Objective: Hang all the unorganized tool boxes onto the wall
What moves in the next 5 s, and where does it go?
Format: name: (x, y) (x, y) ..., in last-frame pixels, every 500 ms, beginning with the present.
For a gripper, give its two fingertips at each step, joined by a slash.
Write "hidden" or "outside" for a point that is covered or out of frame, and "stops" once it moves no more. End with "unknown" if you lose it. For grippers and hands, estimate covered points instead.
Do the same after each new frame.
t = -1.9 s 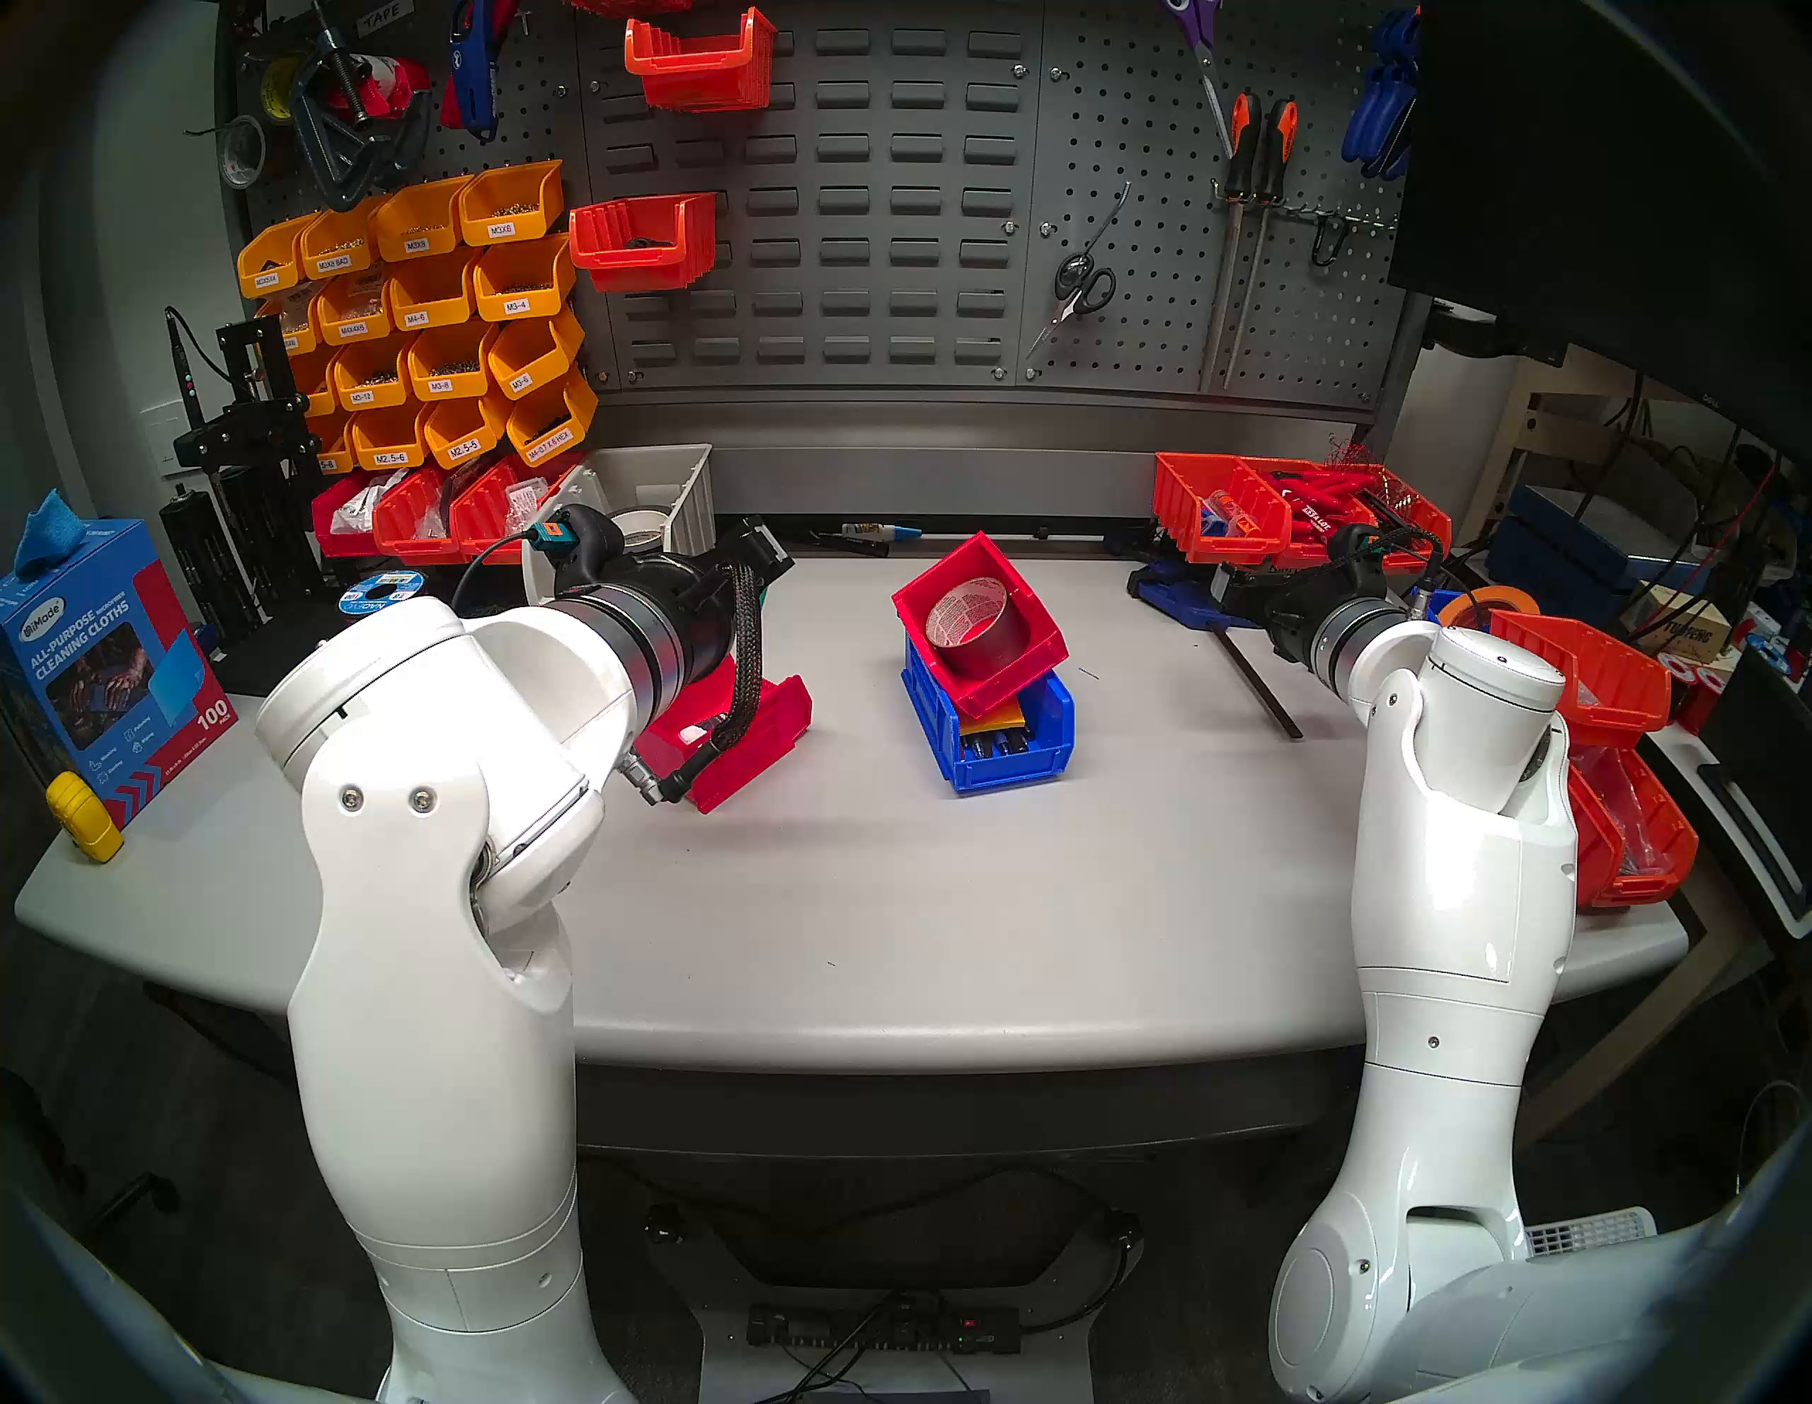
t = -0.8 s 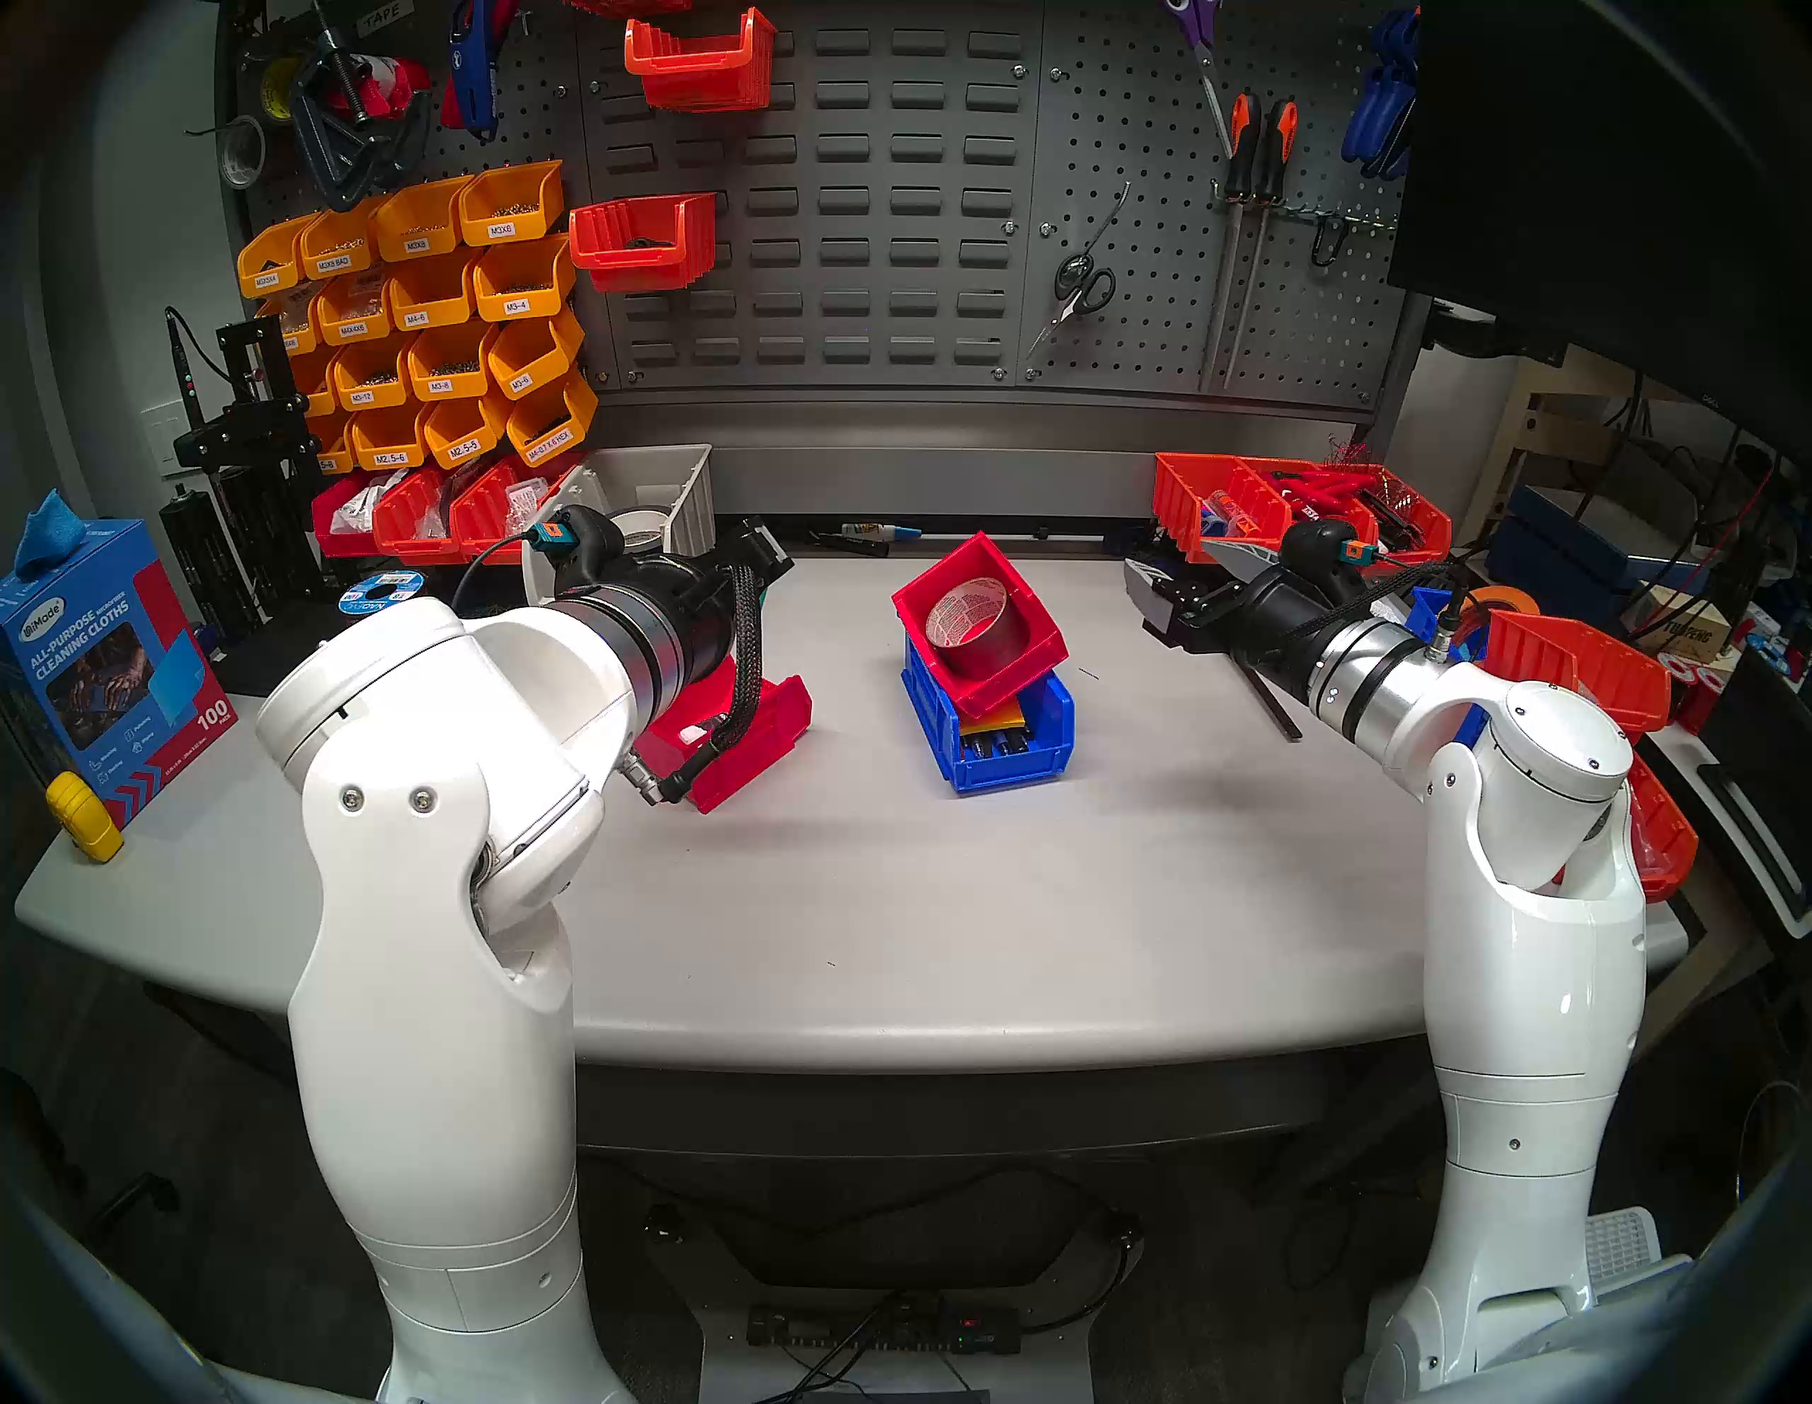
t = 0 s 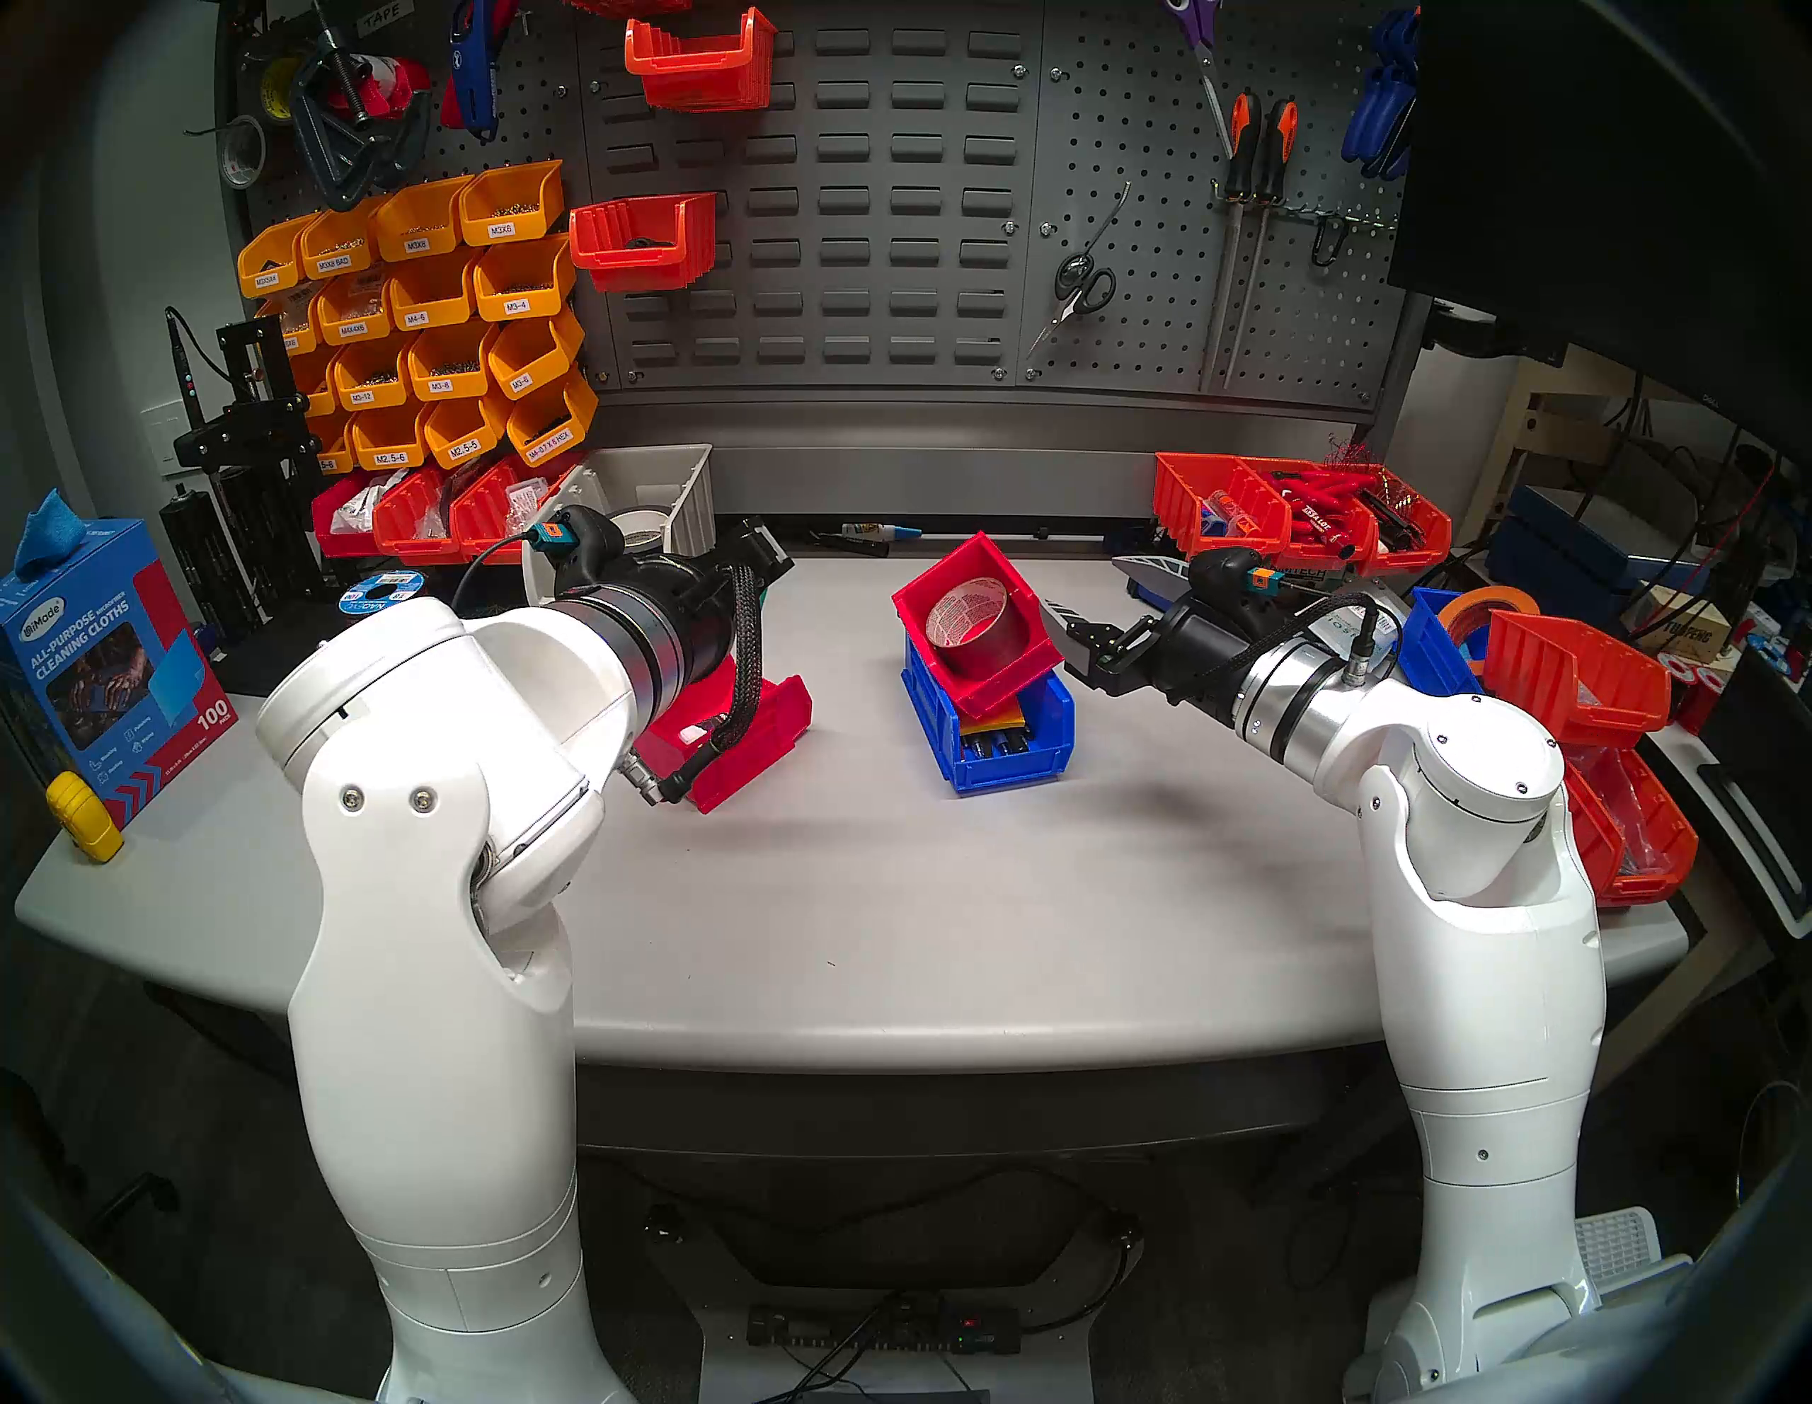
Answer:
red bin holding a tape roll: (980, 623) (980, 623) (981, 622) (988, 616) (1008, 602) (1050, 581) (1084, 546) (1141, 518) (1141, 504) (1119, 494) (1097, 490)
blue bin holding a yellow item: (988, 708) (988, 708) (990, 707) (999, 701) (1009, 684) (1031, 663) stops
robot's right gripper: (1152, 582)/(1081, 621) (1122, 576)/(1050, 623) (1105, 577)/(1031, 625) (1084, 599)/(1059, 616) (1079, 605)/(1077, 606) (1140, 588)/(1138, 589) (1161, 556)/(1159, 557) (1216, 531)/(1214, 531) (1207, 517)/(1204, 517) (1182, 497)/(1181, 497) (1152, 503)/(1150, 503)

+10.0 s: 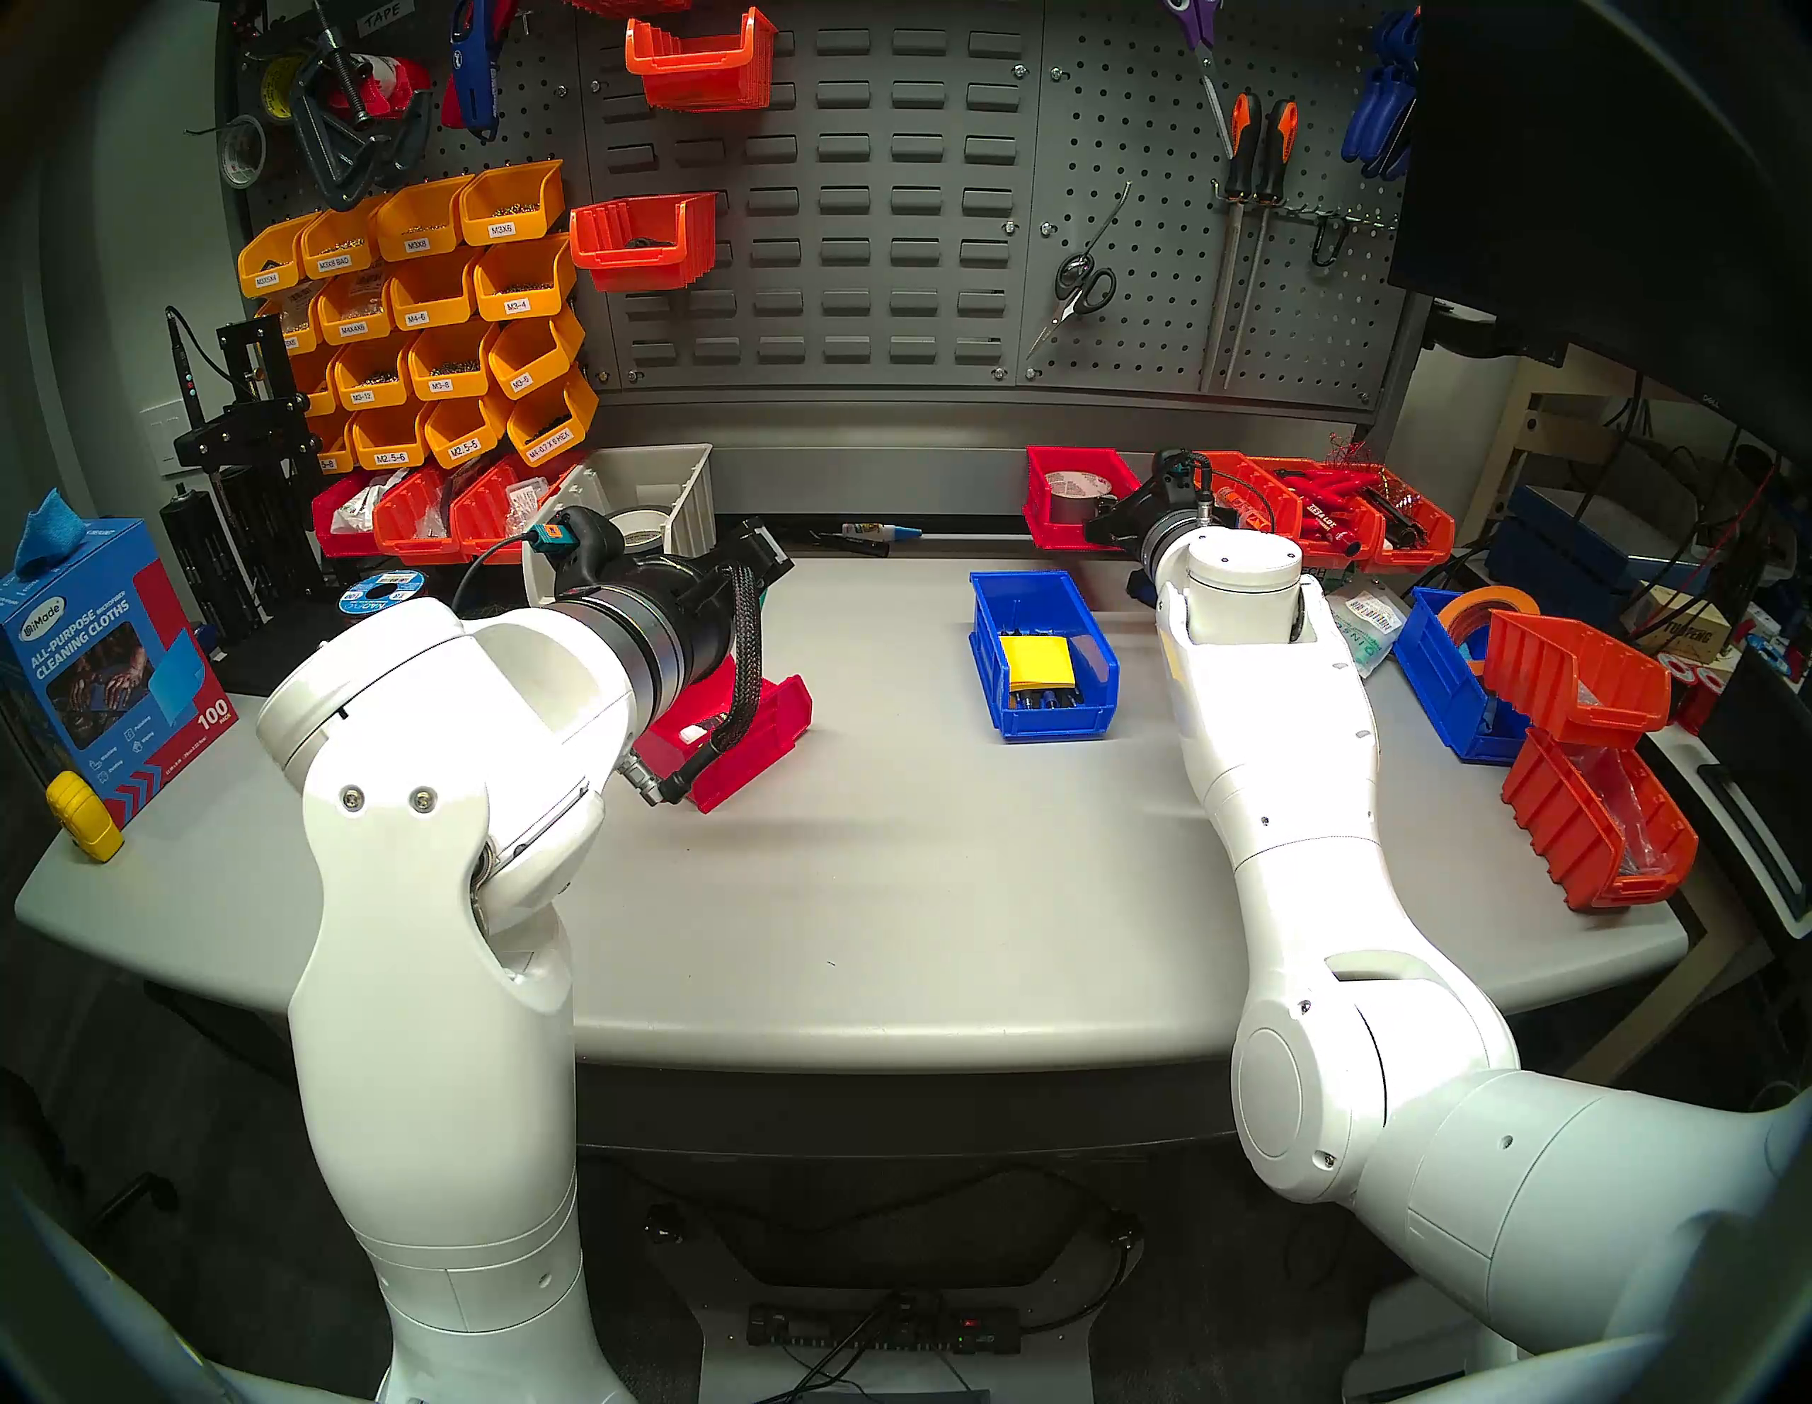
robot's right gripper: (1174, 503)/(1120, 506) (1179, 508)/(1114, 509) (1189, 506)/(1120, 506) (1194, 493)/(1120, 492) (1199, 469)/(1120, 465) (1189, 460)/(1108, 453) (1220, 477)/(1137, 466) (1250, 537)/(1164, 526) (1262, 612)/(1176, 605) (1232, 654)/(1149, 653) (1203, 668)/(1120, 670)

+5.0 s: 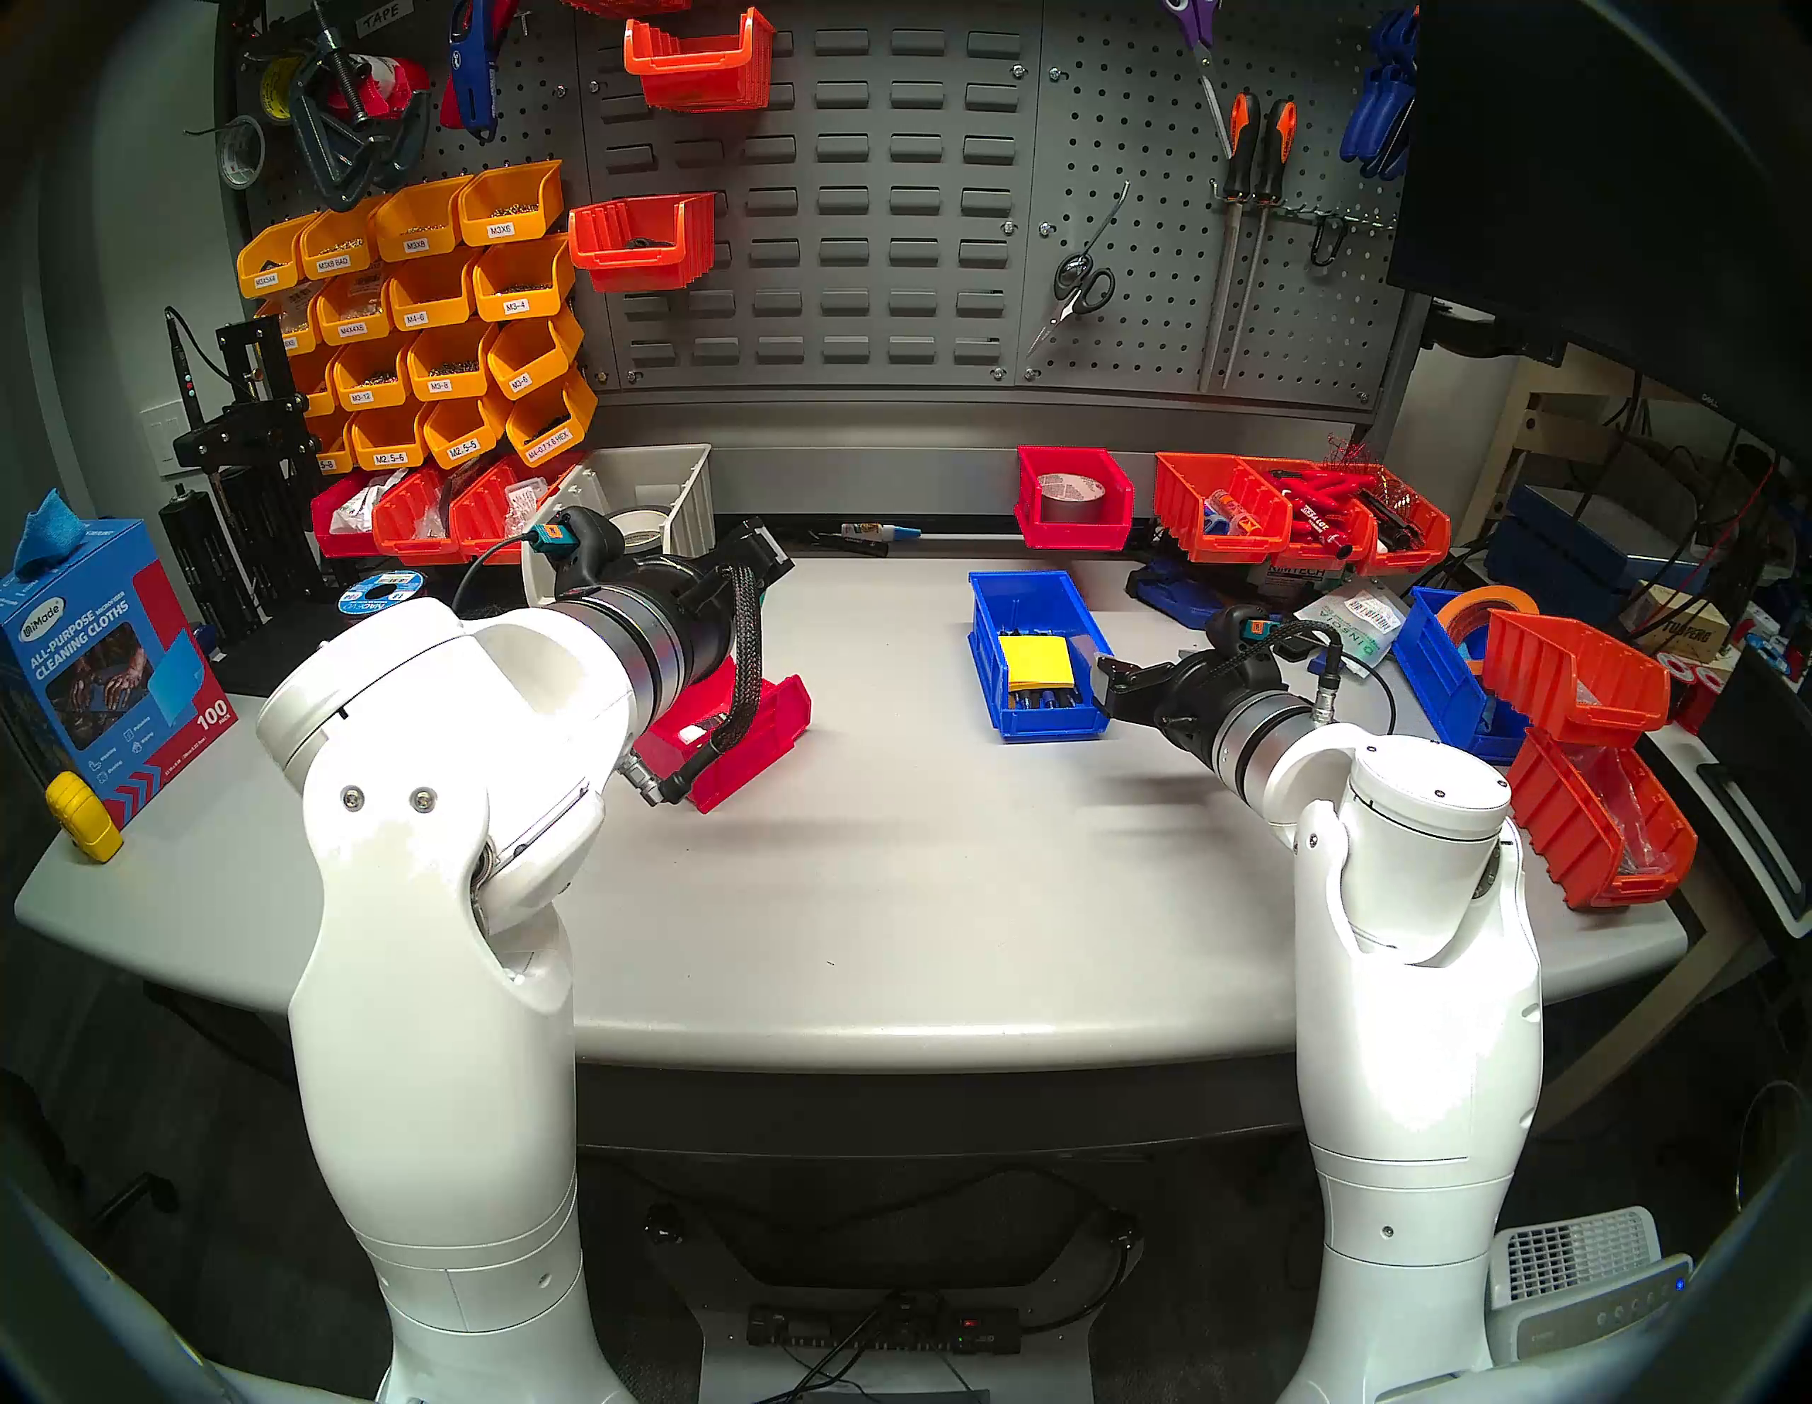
blue bin holding a yellow item: (1042, 657) (1042, 657) (1042, 657) (1042, 657) (1050, 656) (1061, 655) (1046, 655) (1014, 651) (991, 609) (968, 566) (957, 526)
robot's right gripper: (1203, 668)/(1120, 670) (1193, 660)/(1111, 660) (1180, 667)/(1097, 668) (1182, 678)/(1099, 679) (1147, 688)/(1107, 688) (1133, 687)/(1122, 687) (1118, 689)/(1116, 689) (1089, 674)/(1086, 674) (1071, 627)/(1069, 627) (1041, 596)/(1038, 596) (1017, 559)/(1015, 559)

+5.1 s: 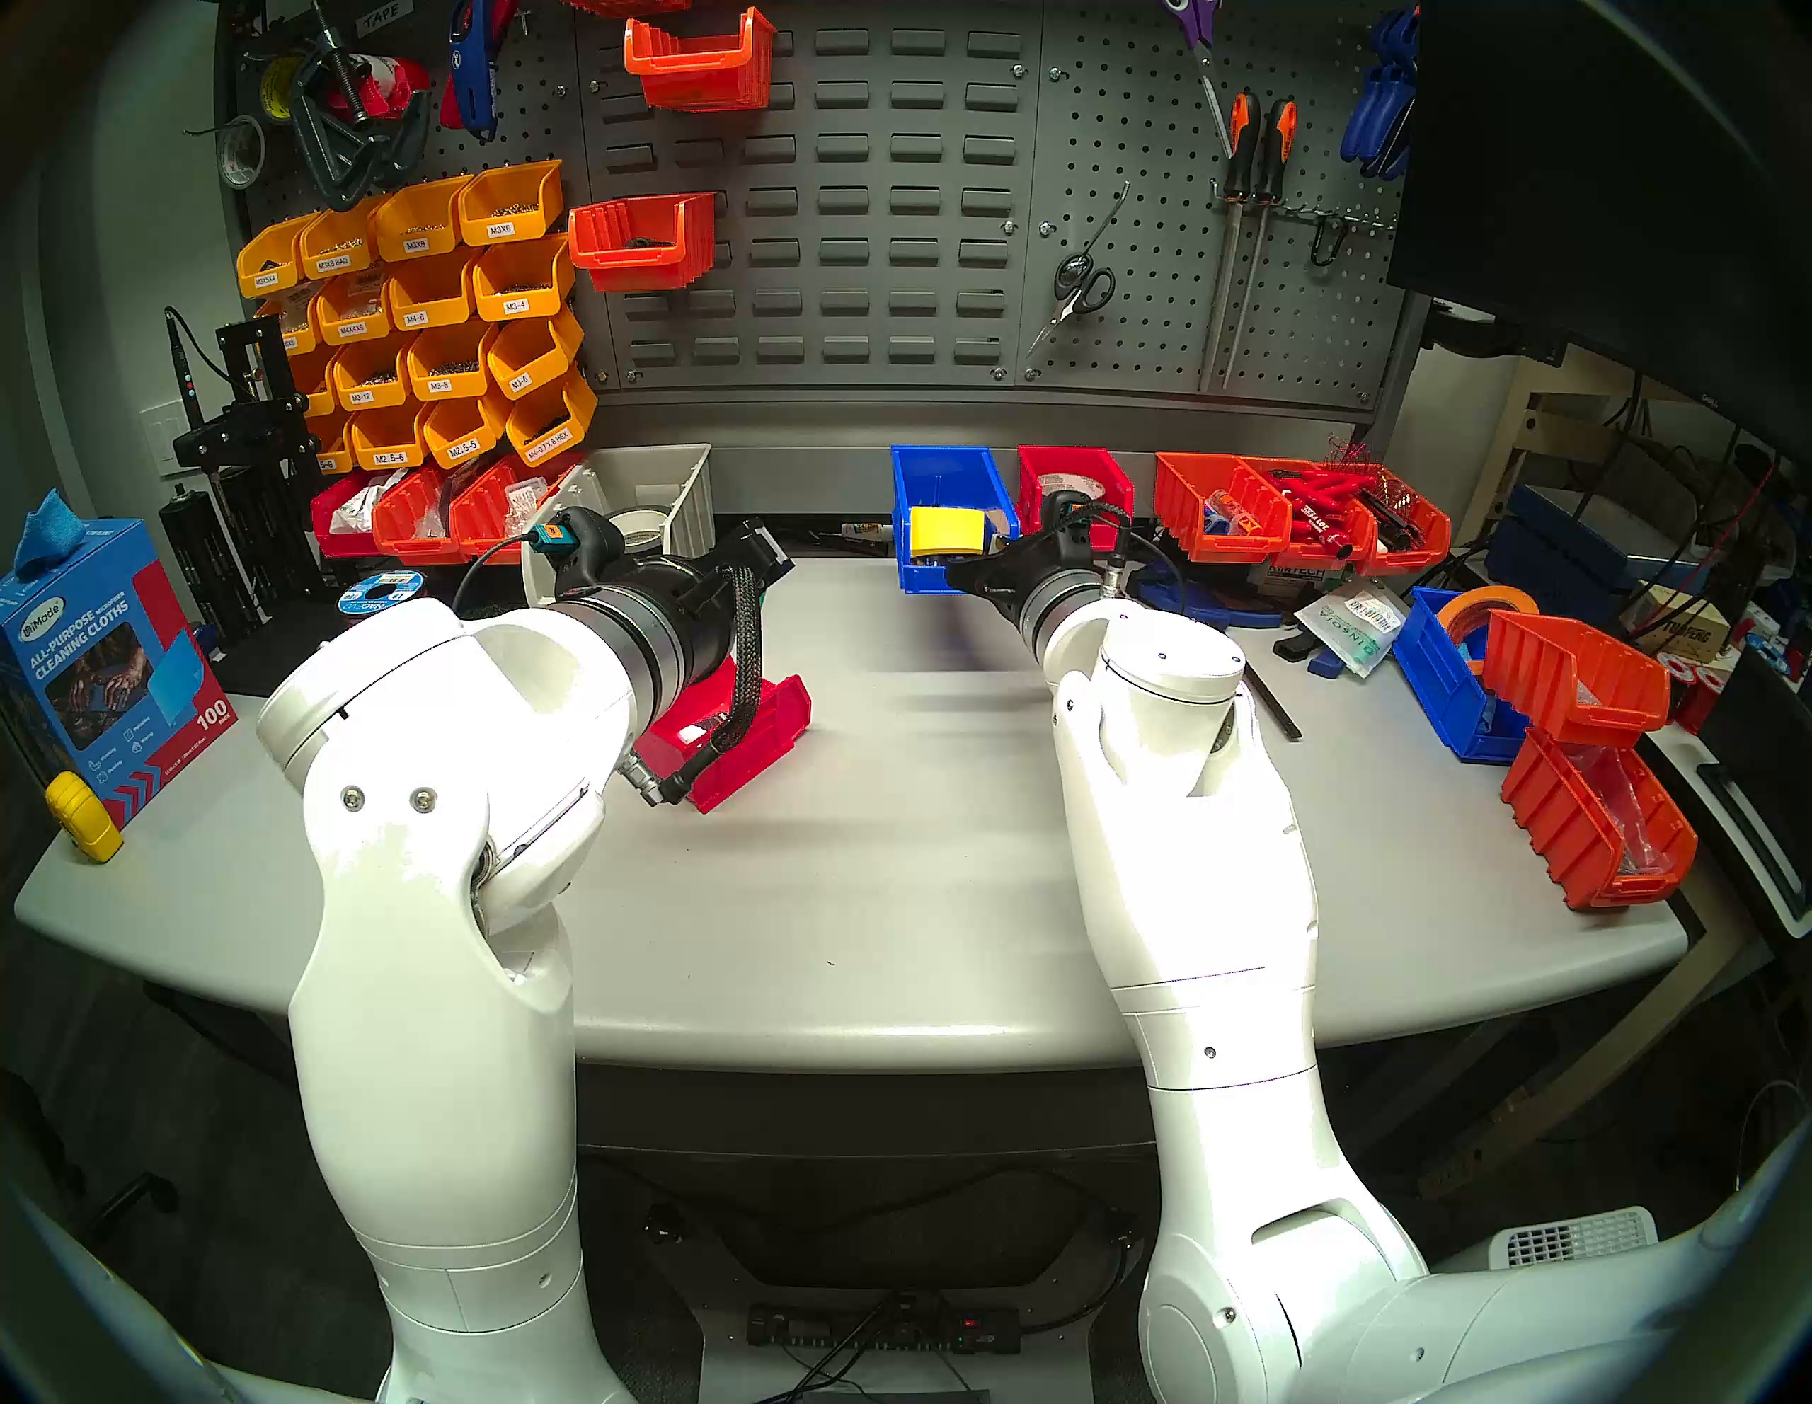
blue bin holding a yellow item: (954, 518) (965, 484) (980, 459) (980, 468) (966, 481) (949, 491) (946, 493) (946, 493) (943, 495) (938, 500) (933, 506)
robot's right gripper: (1015, 550)/(1013, 550) (1021, 514)/(1019, 513) (1034, 487)/(1031, 487) (1038, 486)/(1036, 485) (1025, 500)/(1023, 500) (1005, 508)/(1003, 508) (1003, 507)/(1001, 507) (1007, 506)/(1004, 506) (997, 507)/(994, 507) (988, 517)/(985, 517) (985, 519)/(983, 518)

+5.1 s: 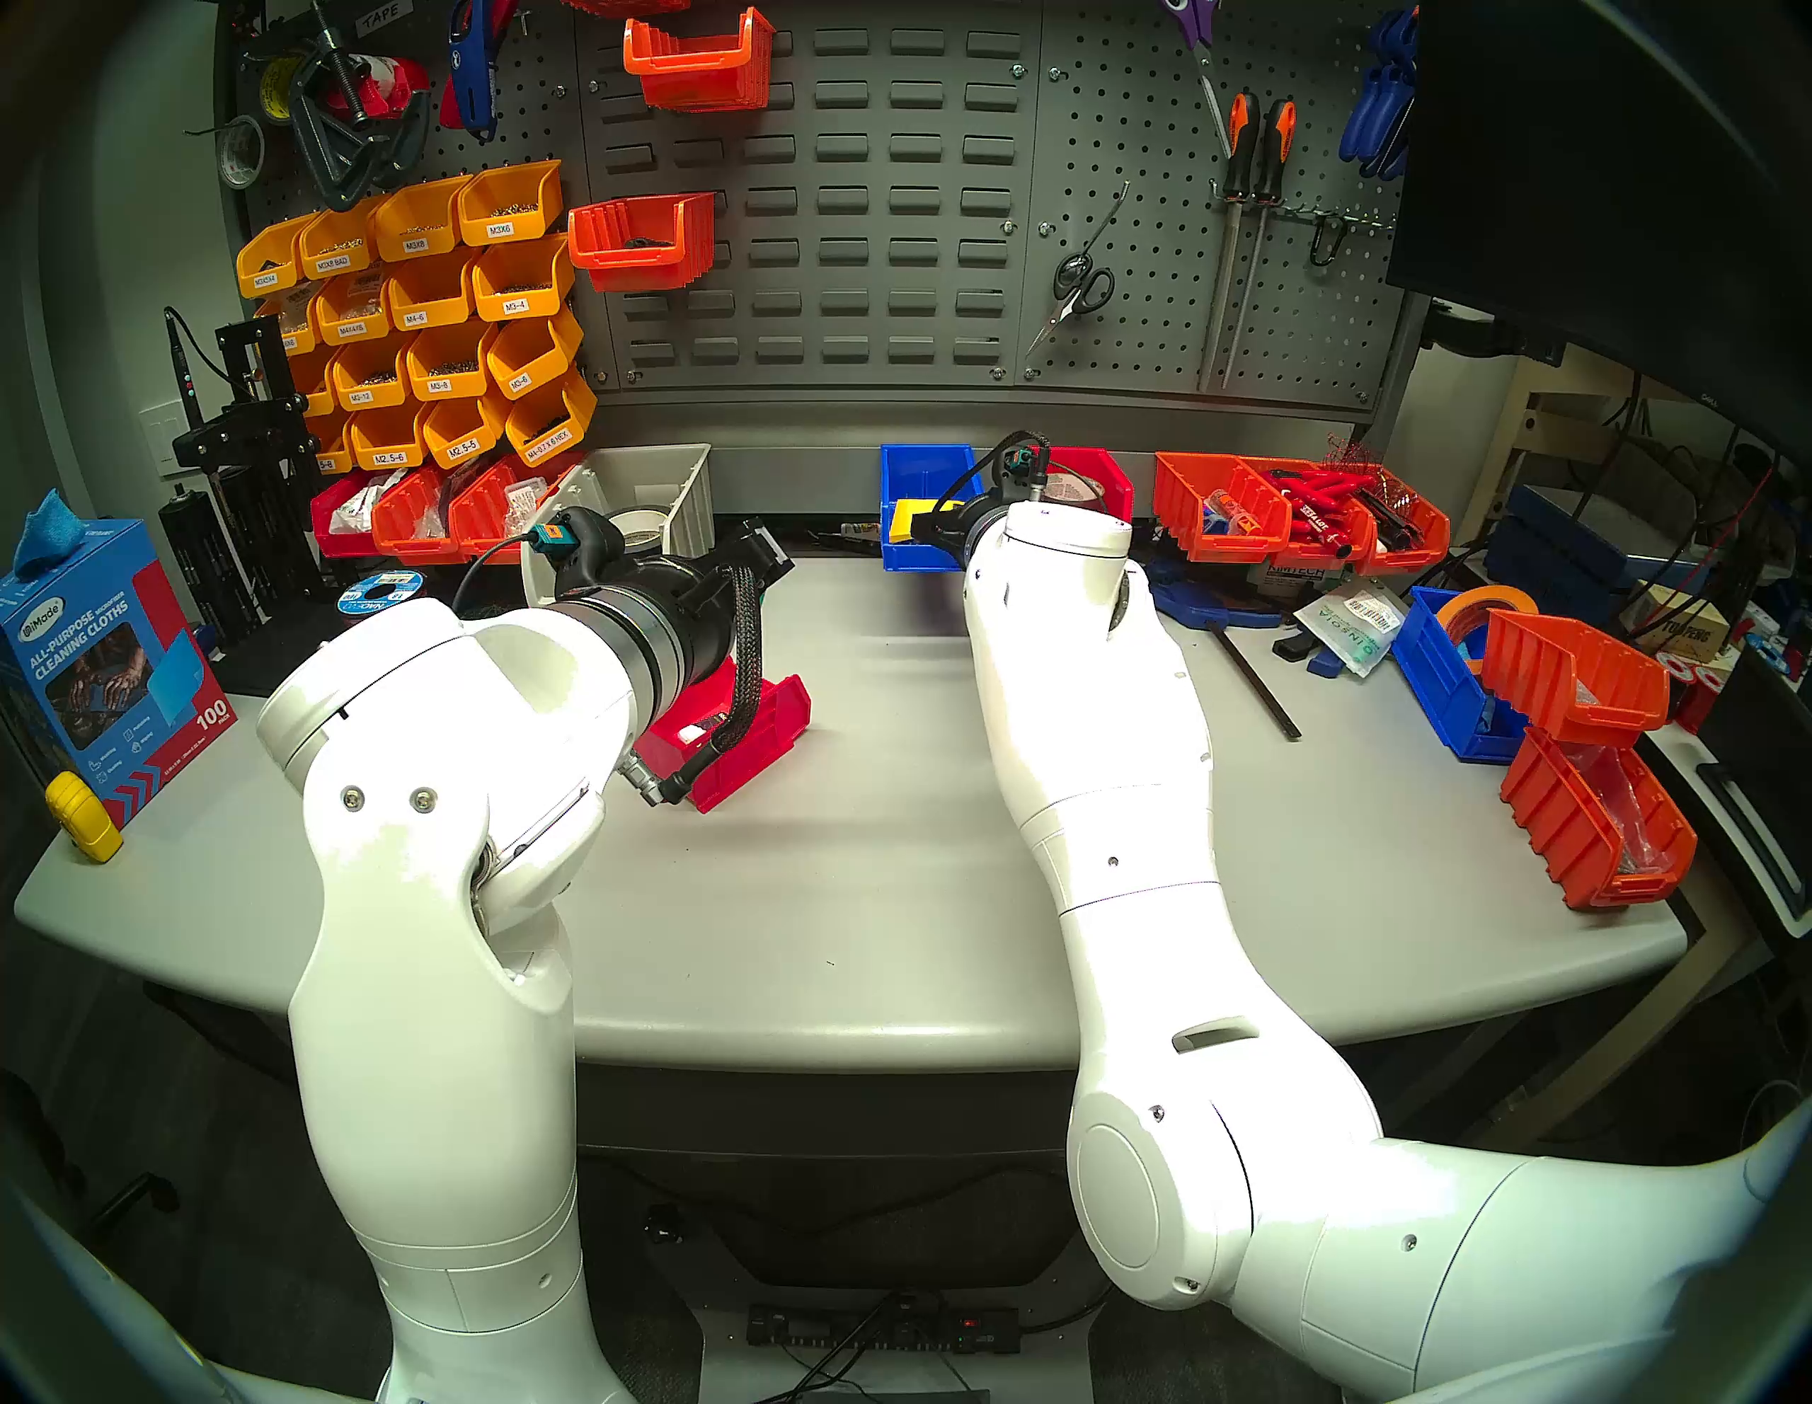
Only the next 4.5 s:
robot's right gripper: (986, 521)/(979, 520) (1023, 523)/(947, 510) (1039, 482)/(959, 469) (1108, 404)/(1023, 383) (1199, 444)/(1114, 419) (1250, 510)/(1167, 485) (1256, 526)/(1173, 504) (1255, 523)/(1172, 502) (1247, 519)/(1164, 500) (1162, 527)/(1086, 521)

